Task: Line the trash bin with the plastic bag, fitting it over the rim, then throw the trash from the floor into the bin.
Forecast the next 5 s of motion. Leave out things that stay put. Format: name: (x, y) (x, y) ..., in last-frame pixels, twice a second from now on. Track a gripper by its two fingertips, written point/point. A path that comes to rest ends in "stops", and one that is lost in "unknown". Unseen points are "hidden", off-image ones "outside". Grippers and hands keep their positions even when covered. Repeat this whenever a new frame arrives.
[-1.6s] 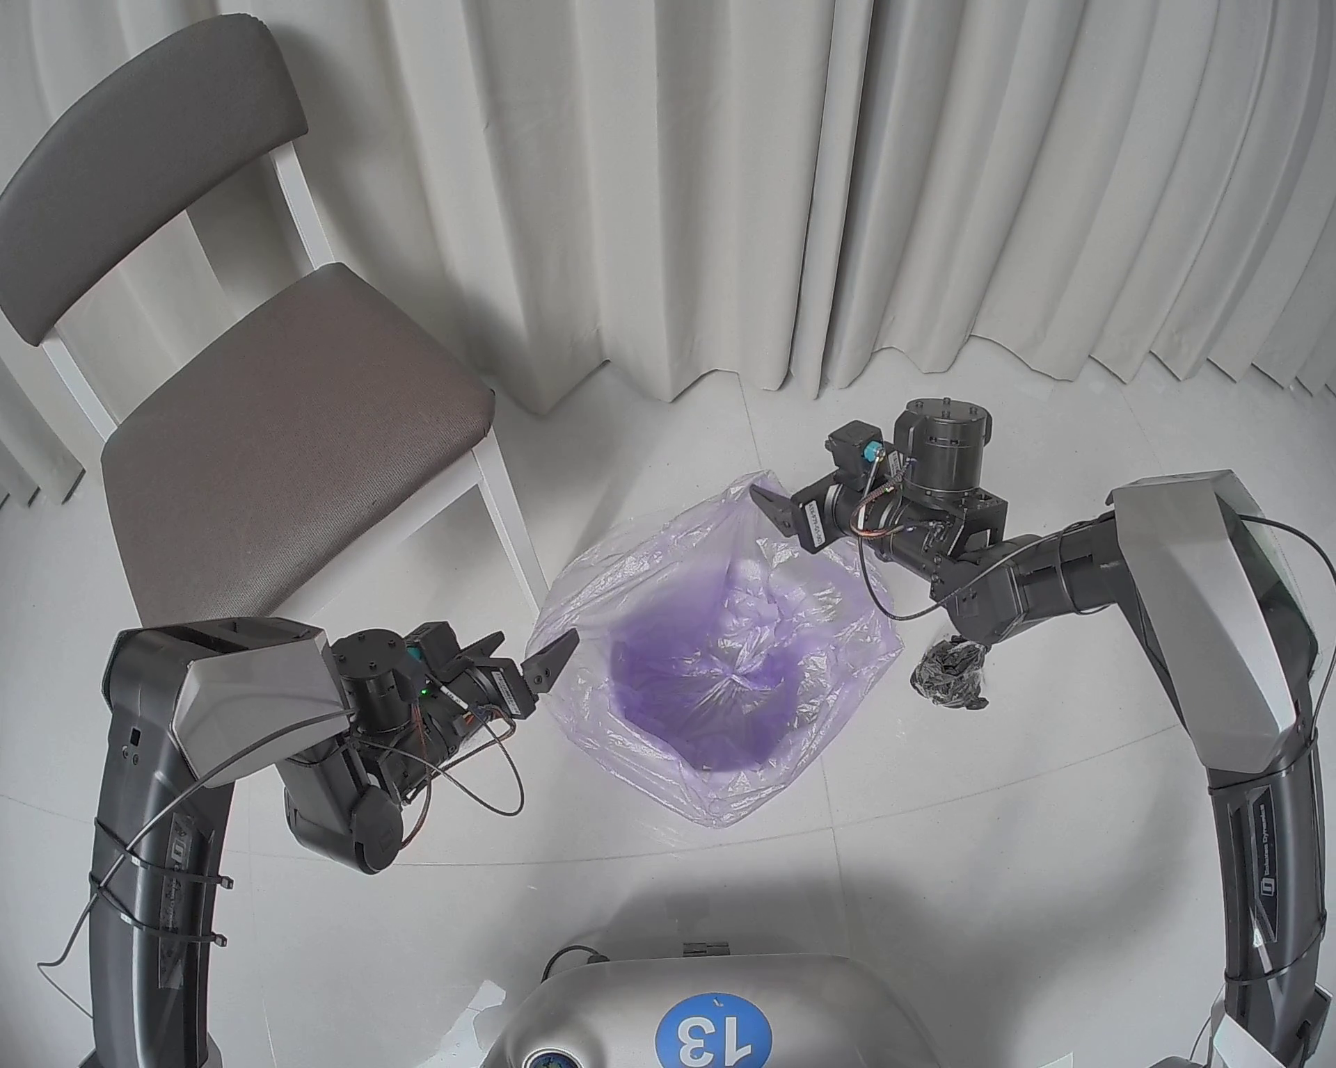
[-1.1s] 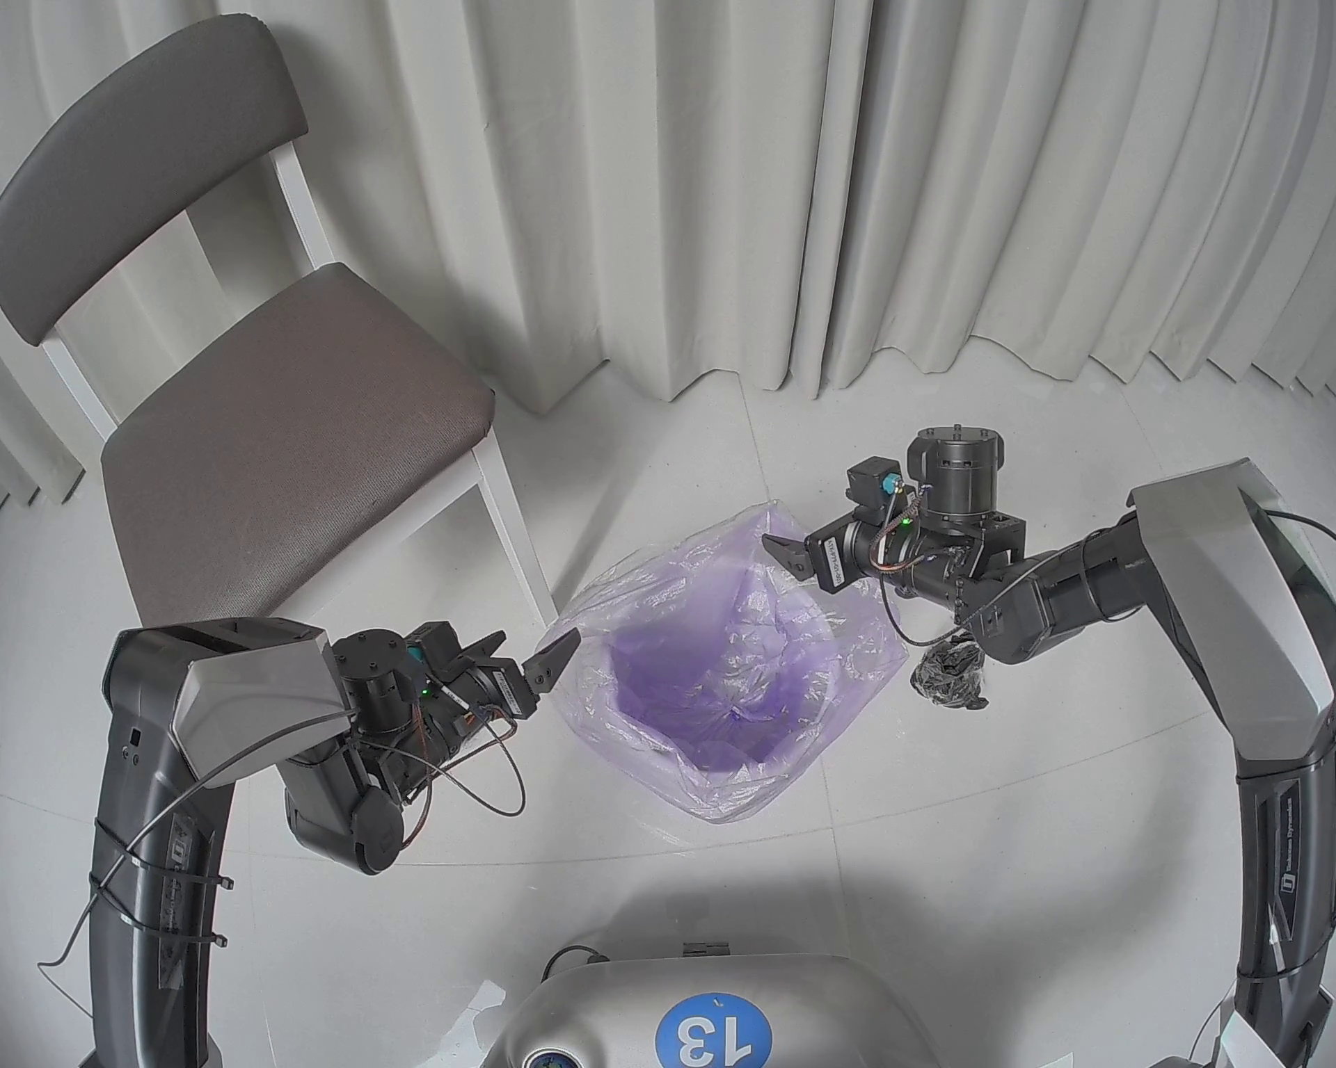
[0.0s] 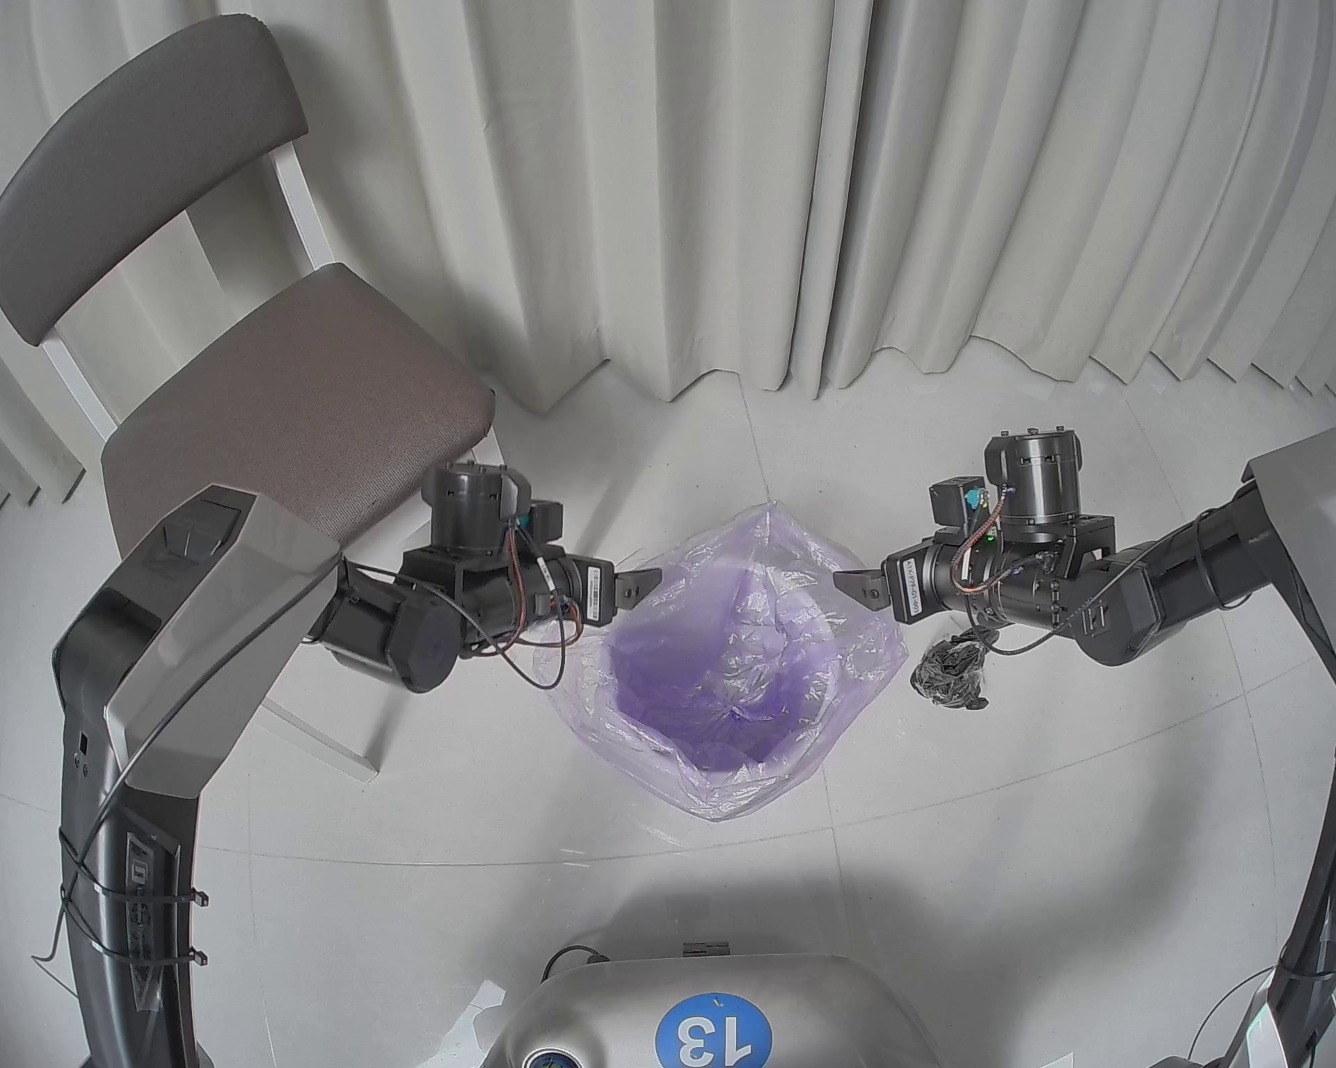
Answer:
robot's left gripper: (575, 555)/(662, 575) (609, 569)/(697, 596) (612, 583)/(699, 612) (664, 608)/(671, 611) (669, 603)/(674, 605) (658, 581)/(662, 583) (638, 535)/(642, 536) (632, 564)/(636, 565) (604, 590)/(673, 614) (641, 602)/(660, 609) (623, 560)/(627, 561)
robot's right gripper: (835, 582)/(919, 553) (807, 606)/(890, 578) (810, 607)/(892, 580) (814, 590)/(896, 568) (799, 585)/(875, 568) (832, 558)/(836, 557) (817, 512)/(821, 512) (797, 550)/(835, 544) (778, 556)/(858, 542) stops

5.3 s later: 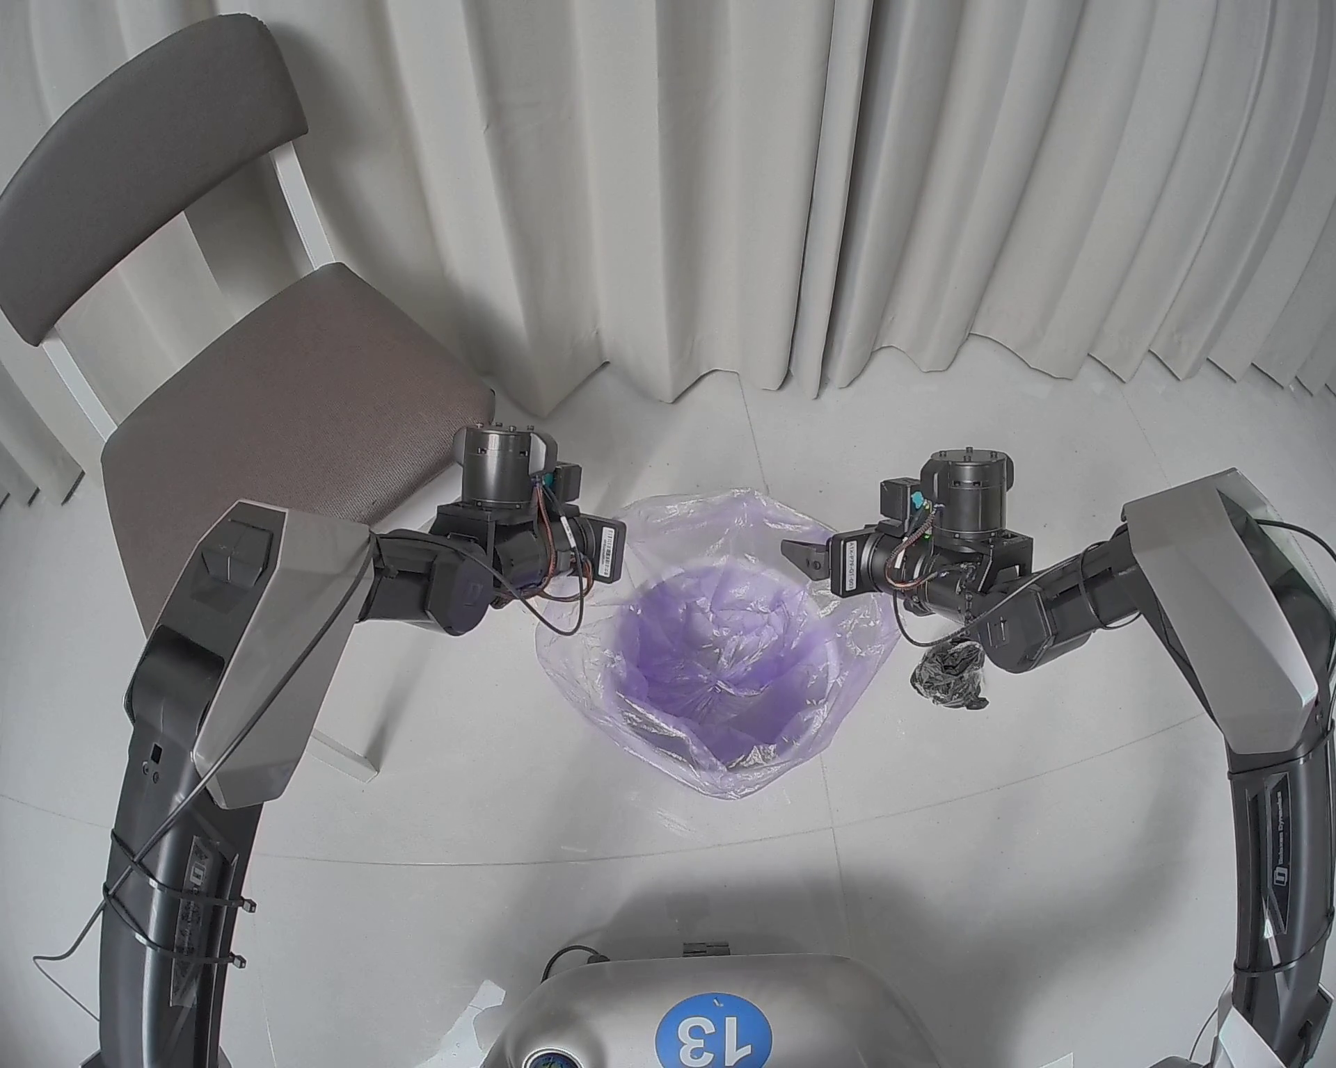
purple plastic bag: (716, 643) (716, 644) (718, 645) (718, 646) (718, 653) (716, 673) (713, 689) stops
robot's left gripper: (610, 531)/(614, 532) (594, 534)/(628, 543) (554, 545)/(638, 568) (528, 547)/(612, 569) (534, 541)/(615, 563) (527, 576)/(605, 597) (525, 593)/(603, 615) (497, 589)/(576, 608) (459, 587)/(542, 605) (403, 615)/(493, 621) (382, 596)/(477, 601)
robot's right gripper: (786, 551)/(865, 539) (787, 553)/(865, 541) (794, 559)/(871, 547) (816, 567)/(892, 555) (826, 570)/(899, 560) (822, 597)/(893, 586) (831, 621)/(901, 610) (845, 611)/(916, 601) (842, 618)/(923, 602) (780, 683)/(869, 649) (790, 761)/(874, 713)

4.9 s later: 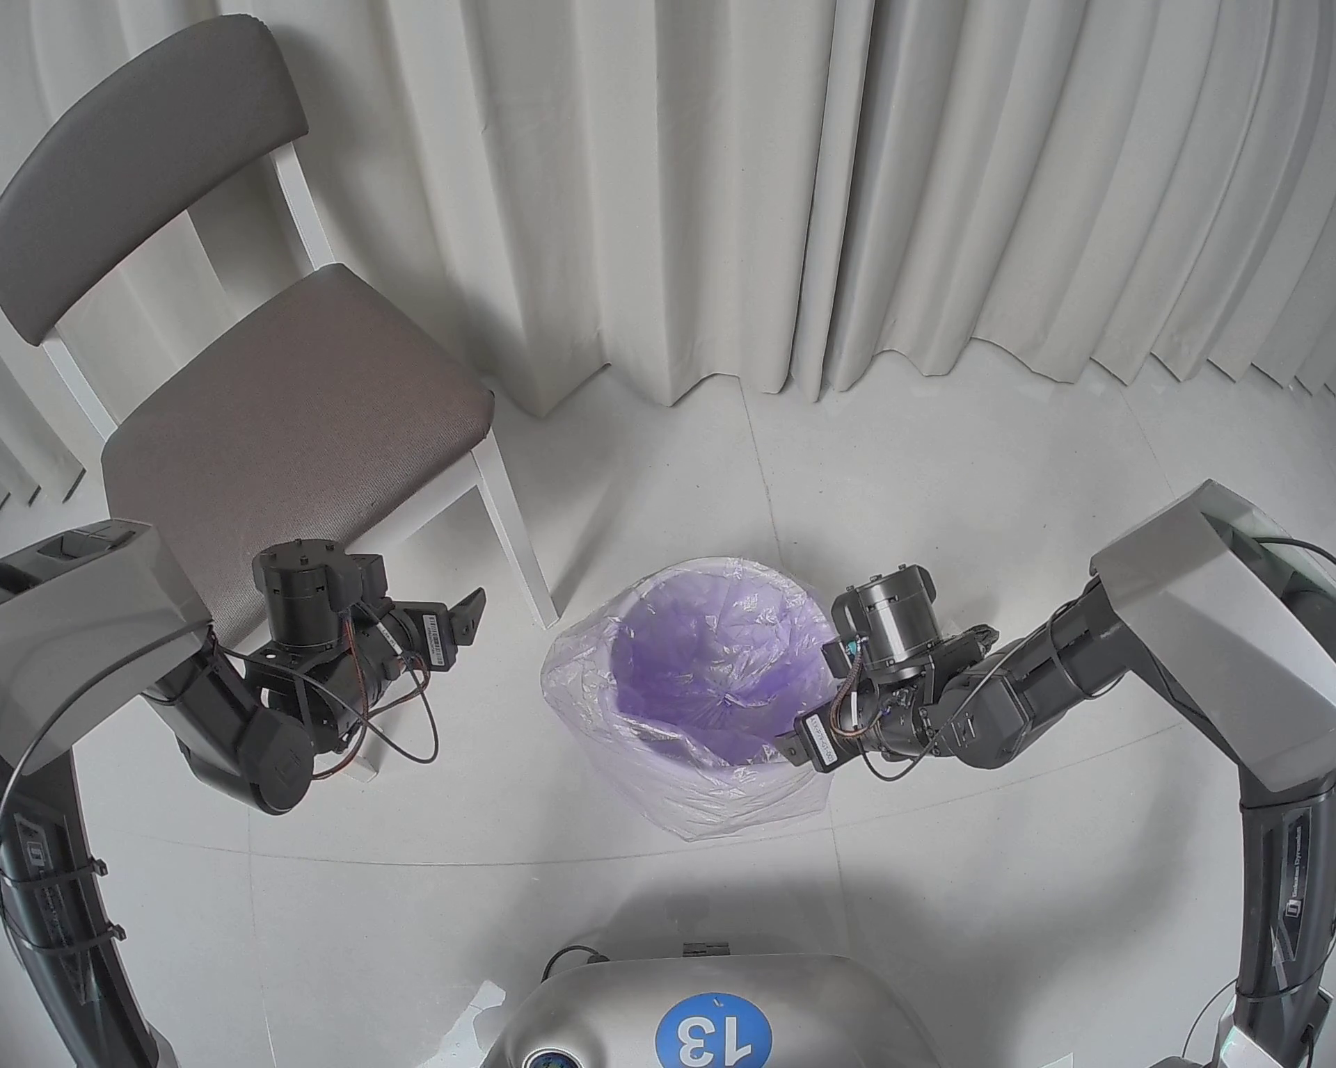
robot's left gripper: (387, 595)/(481, 601) (374, 606)/(469, 612) (365, 628)/(459, 634) (376, 639)/(471, 650) (424, 702)/(512, 736) (477, 678)/(556, 704) (518, 705)/(593, 728) (530, 684)/(601, 707) (537, 698)/(606, 723) (506, 681)/(579, 701) (457, 646)/(538, 670)
robot's right gripper: (783, 748)/(868, 702) (798, 771)/(882, 724) (795, 773)/(874, 732) (805, 800)/(882, 756) (862, 763)/(952, 719) (930, 736)/(1019, 700) (938, 733)/(1026, 699) (928, 730)/(1016, 697) (914, 721)/(1001, 689) (938, 707)/(1024, 682) (905, 679)/(988, 668)

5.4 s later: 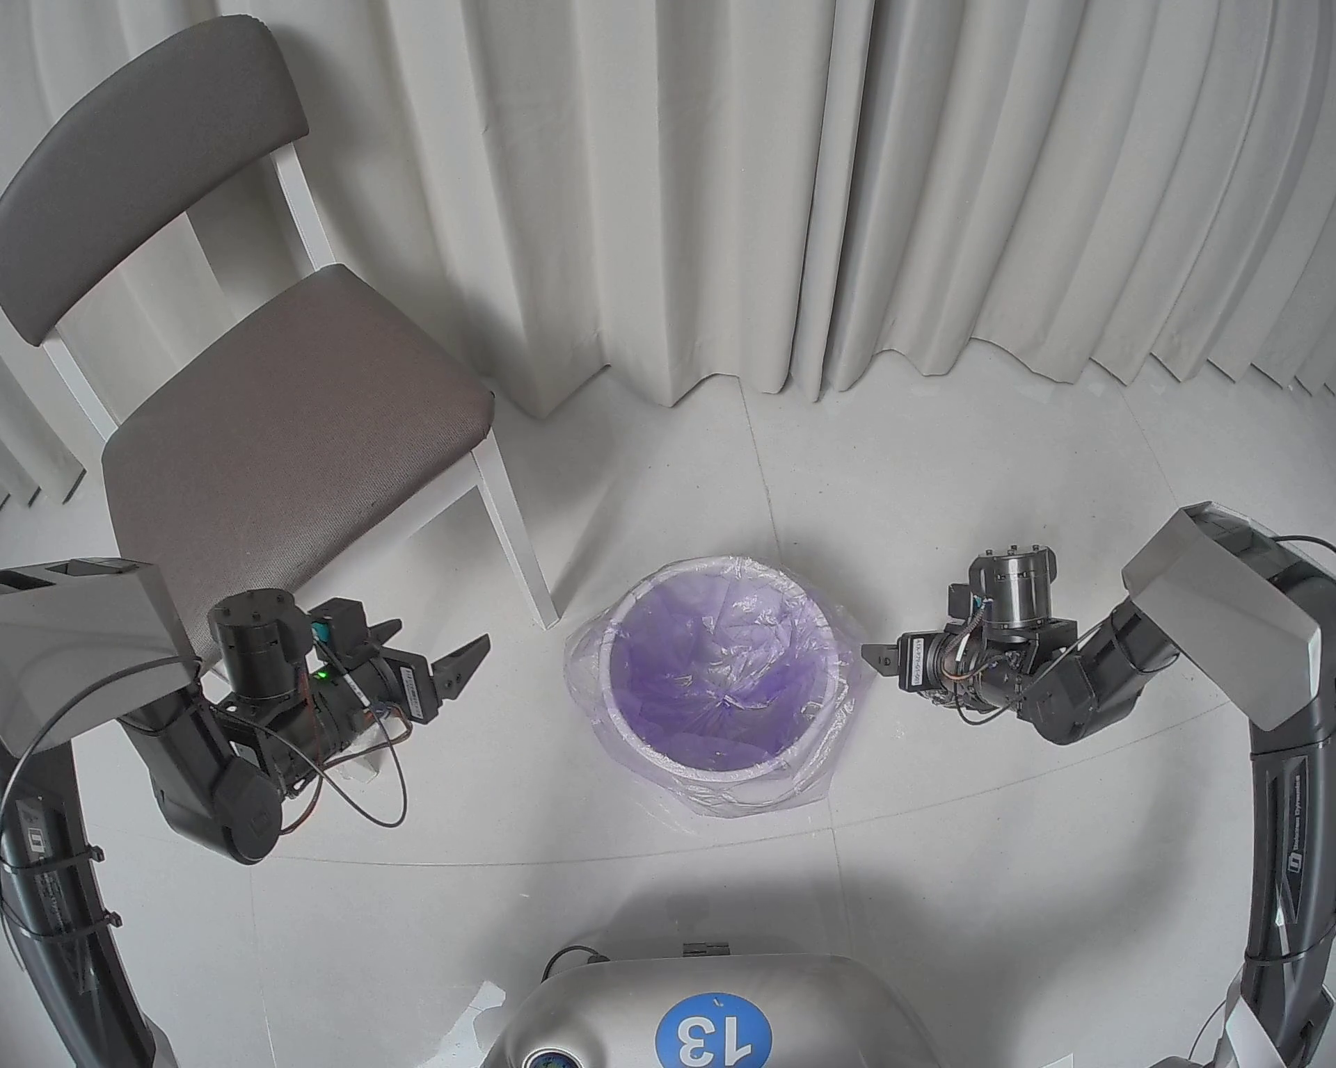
robot's left gripper: (396, 626)/(480, 644) (367, 615)/(450, 629) (385, 608)/(469, 623) (387, 602)/(472, 618) (405, 636)/(489, 652) (376, 637)/(462, 646) (353, 638)/(442, 640) (343, 630)/(431, 627) (341, 635)/(429, 630) (342, 637)/(430, 633) (347, 642)/(436, 639)
robot's right gripper: (866, 653)/(943, 649) (843, 688)/(914, 687) (830, 697)/(899, 694) (838, 683)/(913, 678) (939, 632)/(1017, 617) (958, 576)/(1032, 585) (946, 637)/(1011, 658) (917, 647)/(979, 671) (929, 642)/(989, 669) (933, 658)/(992, 684) (948, 668)/(972, 680)

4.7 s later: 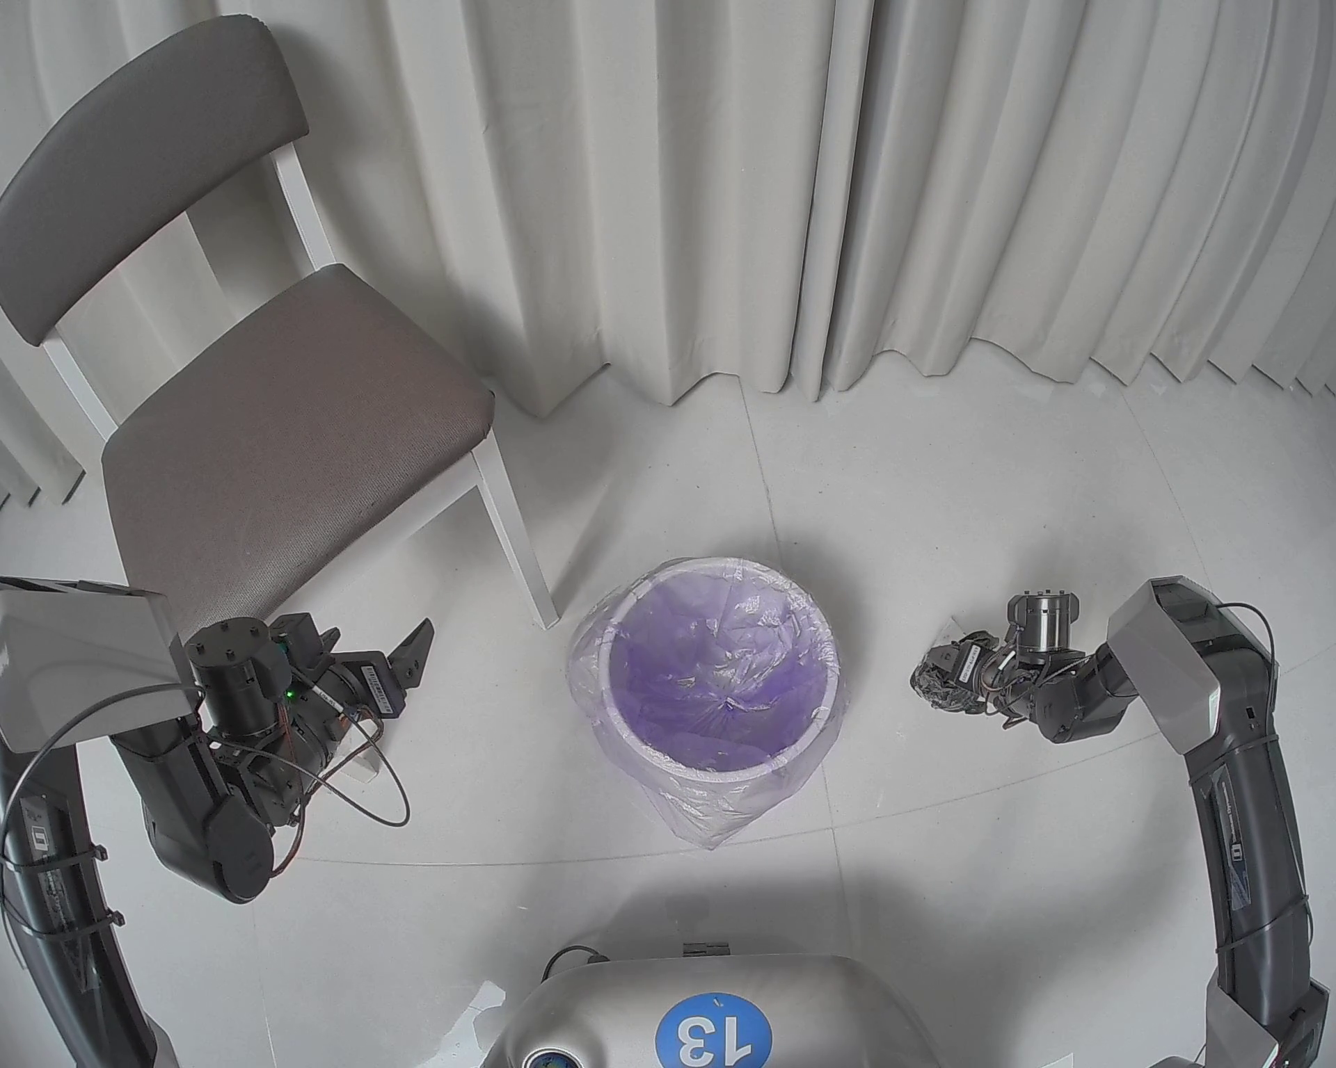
crumpled black plastic trash: (954, 672) (956, 672) (956, 674) (990, 553) (973, 472) (869, 485) (778, 572) (742, 649) (732, 682) (727, 701) (735, 674)
robot's left gripper: (343, 637)/(431, 633) (350, 644)/(439, 641) (364, 644)/(456, 645) (370, 605)/(465, 607) (308, 560)/(406, 561) (283, 574)/(383, 578) (214, 574)/(310, 576) (208, 563)/(304, 563) (210, 586)/(307, 589) stops
robot's right gripper: (933, 658)/(989, 686) (959, 678)/(962, 680) (960, 679)/(963, 681) (996, 567)/(1000, 569) (997, 463)/(1001, 464) (876, 498)/(881, 498) (778, 595)/(783, 594) (748, 672)/(753, 672) (730, 699)/(734, 700) (732, 718)/(736, 718) (743, 680)/(748, 680)

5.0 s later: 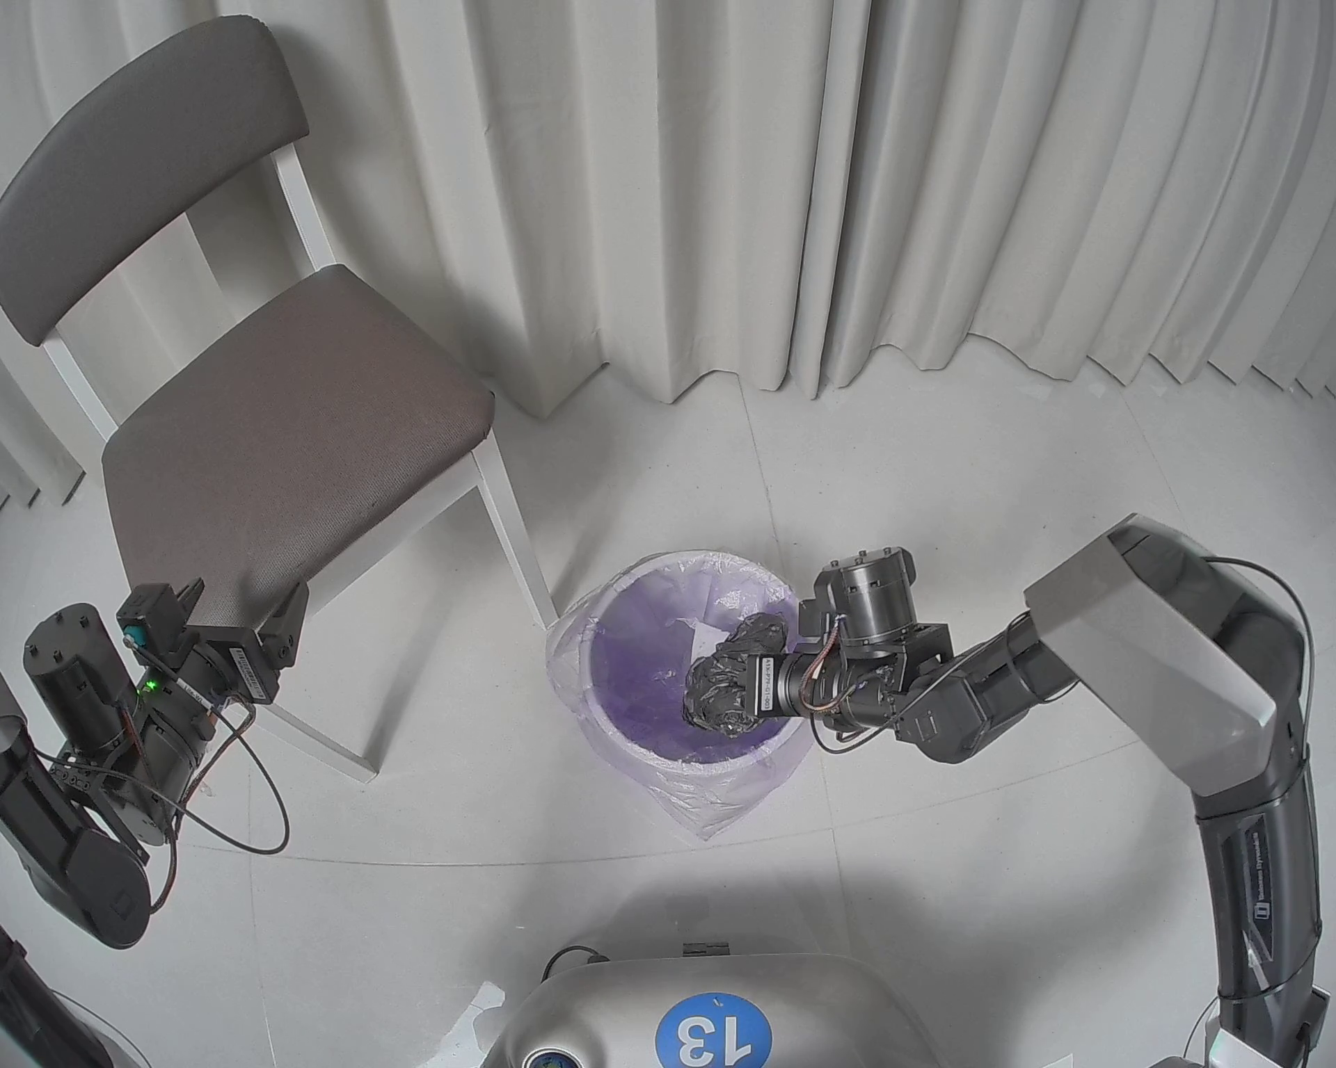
crumpled black plastic trash: (735, 674) (747, 613) (728, 586) (714, 617) (712, 650) (712, 679) (712, 709) stops
robot's left gripper: (207, 589)/(306, 593) (202, 585)/(300, 589) (191, 589)/(289, 590) (190, 596)/(287, 596) (183, 605)/(282, 606) (181, 607)/(280, 608) (178, 613)/(277, 615) (184, 602)/(283, 606) (260, 582)/(363, 592) (394, 667)/(485, 680) (467, 656)/(539, 666)
robot's right gripper: (743, 680)/(748, 680) (761, 623)/(765, 622) (742, 603)/(747, 601) (722, 641)/(726, 637) (717, 635)/(720, 630) (696, 682)/(751, 596) (653, 666)/(721, 591) (695, 603)/(777, 560) (946, 559)/(1007, 564) (1031, 543)/(1103, 549) (1027, 565)/(1103, 567)

